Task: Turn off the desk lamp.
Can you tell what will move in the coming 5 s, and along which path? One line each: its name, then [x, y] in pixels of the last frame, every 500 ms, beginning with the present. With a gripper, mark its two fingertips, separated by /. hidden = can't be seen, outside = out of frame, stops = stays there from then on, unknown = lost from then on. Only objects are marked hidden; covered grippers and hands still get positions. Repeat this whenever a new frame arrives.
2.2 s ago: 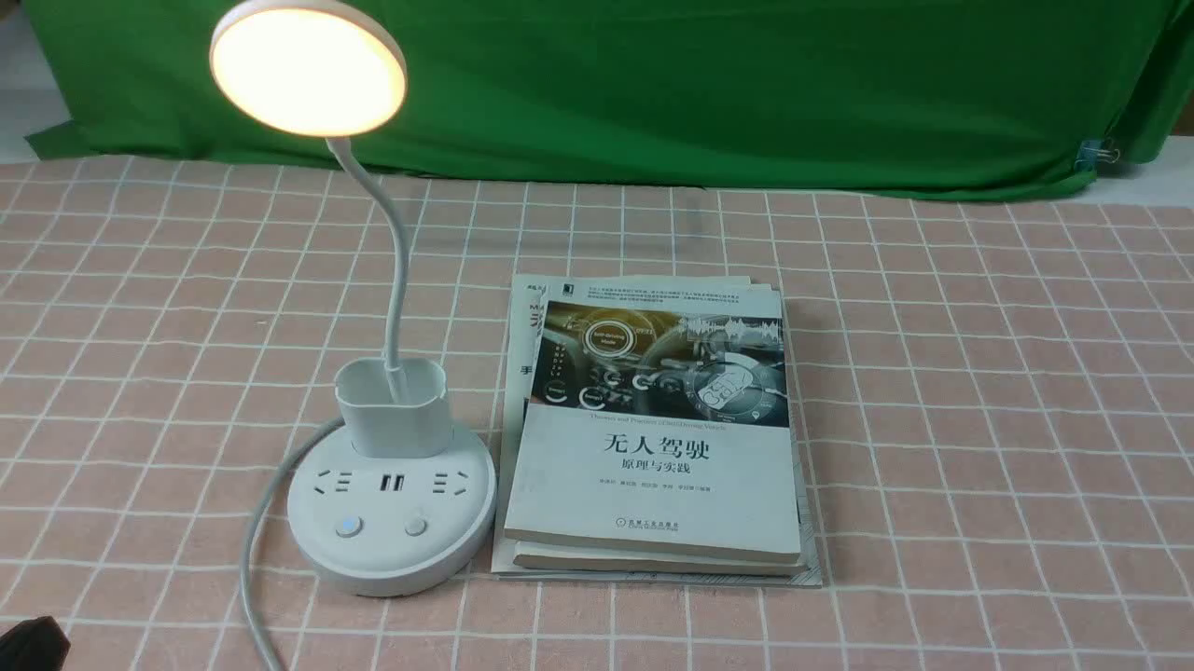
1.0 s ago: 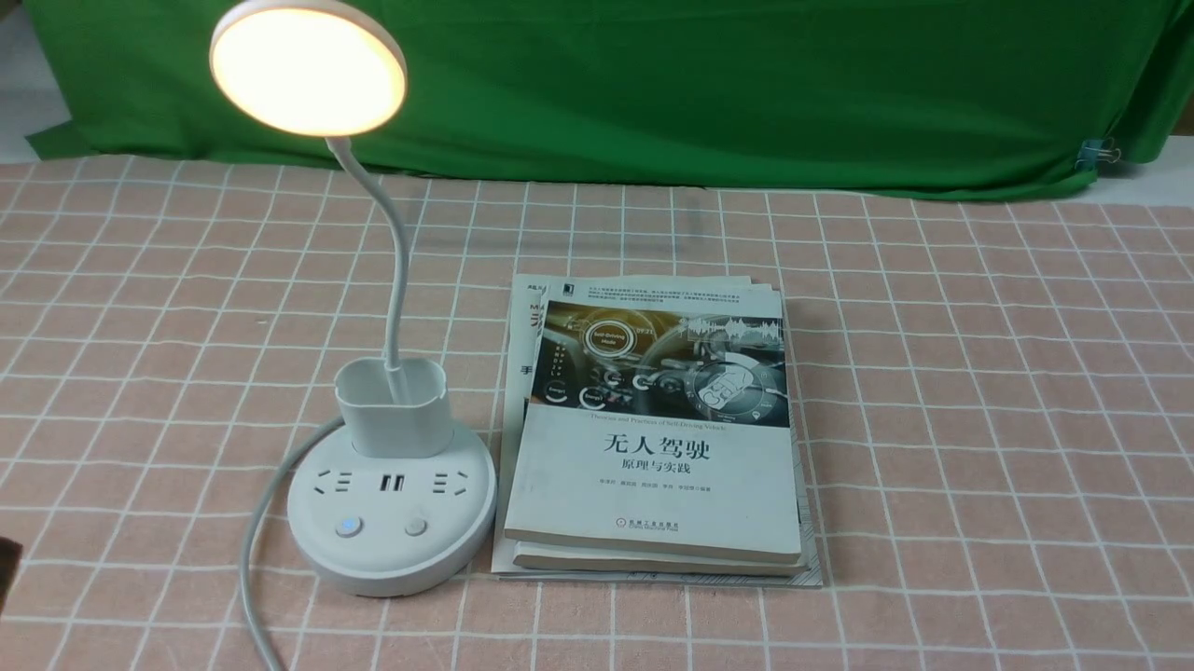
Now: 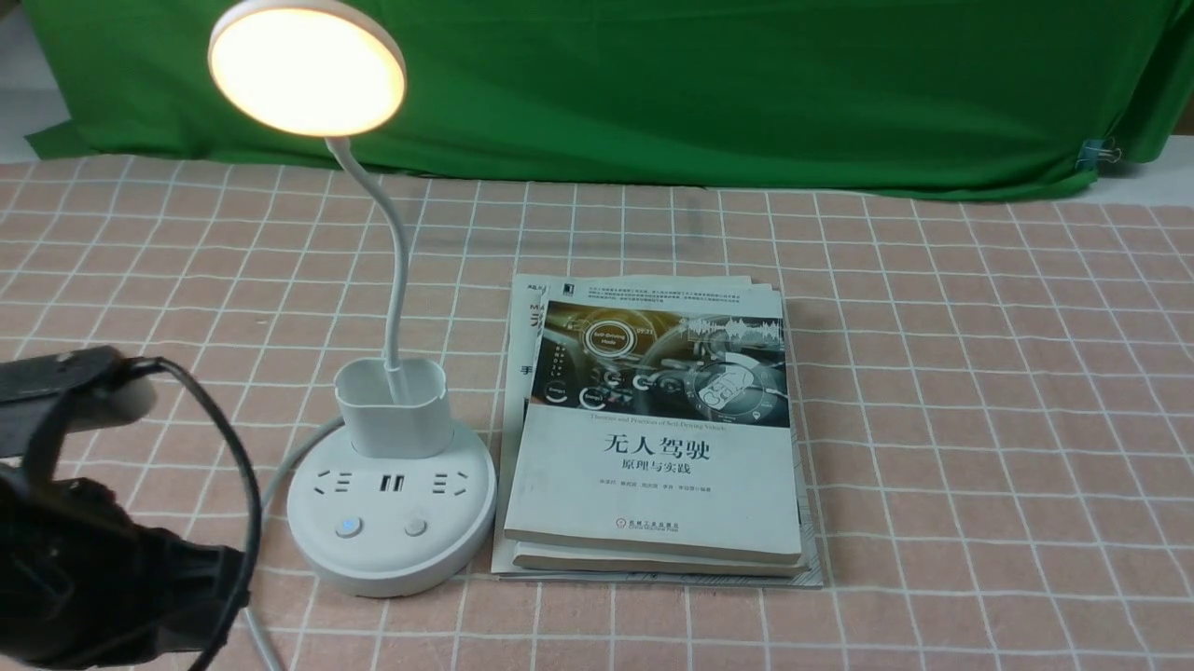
robot's left gripper: [192, 599]/[193, 599] [233, 587]/[234, 587] [256, 583]/[257, 583] [419, 524]/[420, 525] [418, 503]/[418, 503] [421, 513]/[421, 513] [422, 490]/[422, 490] [421, 524]/[421, 524] [413, 484]/[414, 484] [420, 519]/[421, 519] [400, 455]/[400, 456]

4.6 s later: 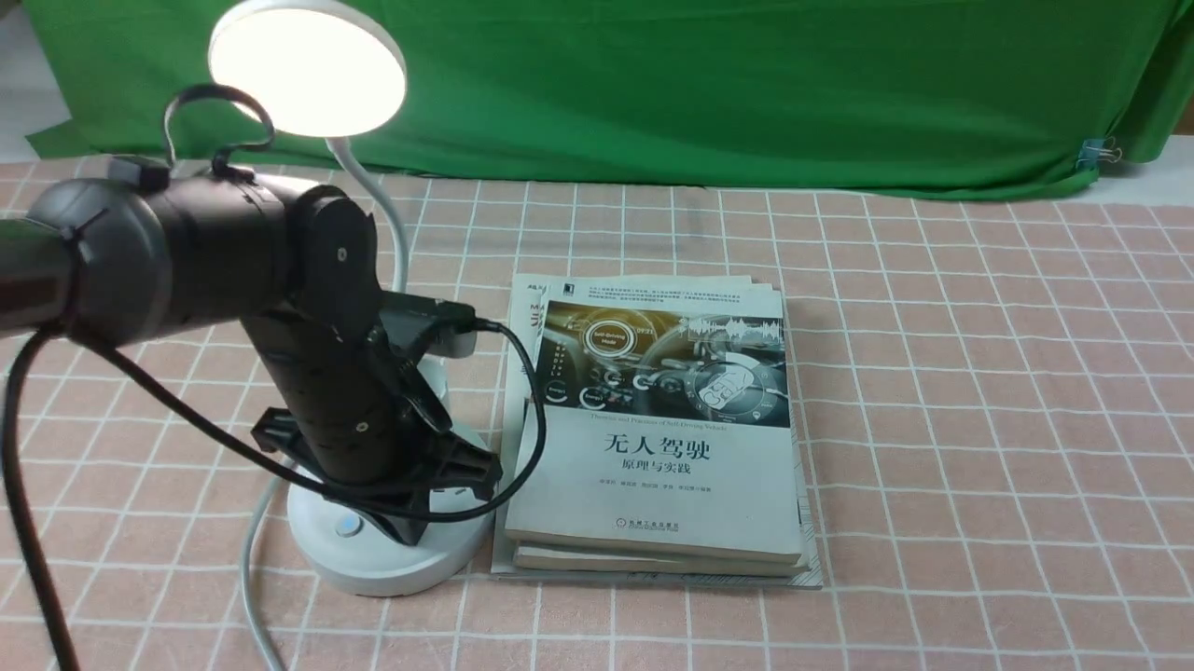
robot's left gripper: [419, 514]/[420, 514] [400, 454]/[400, 454] [418, 518]/[419, 518] [417, 506]/[417, 506] [419, 513]/[420, 513] [415, 486]/[415, 486] [421, 514]/[422, 514] [416, 504]/[417, 505] [395, 528]/[396, 529] [387, 519]/[388, 520] [415, 519]/[416, 519]

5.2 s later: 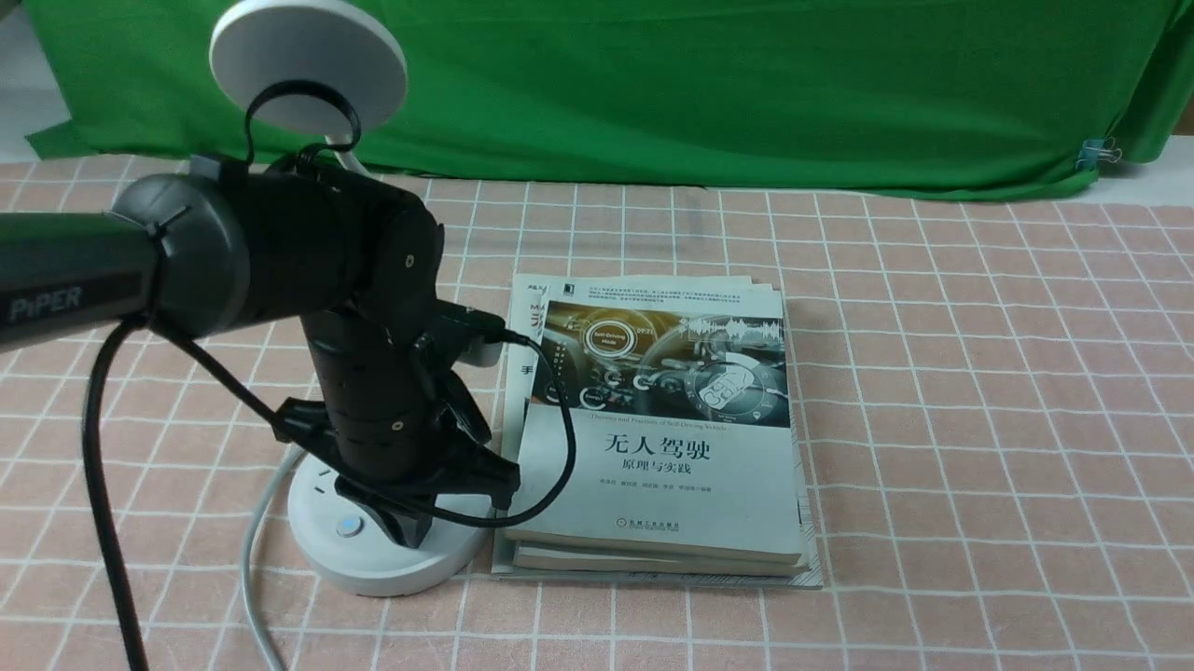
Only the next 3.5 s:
robot's left gripper: [418, 524]/[419, 525] [409, 492]/[409, 493] [272, 569]/[273, 569] [189, 617]/[190, 617] [37, 592]/[38, 592] [25, 634]/[26, 635] stops

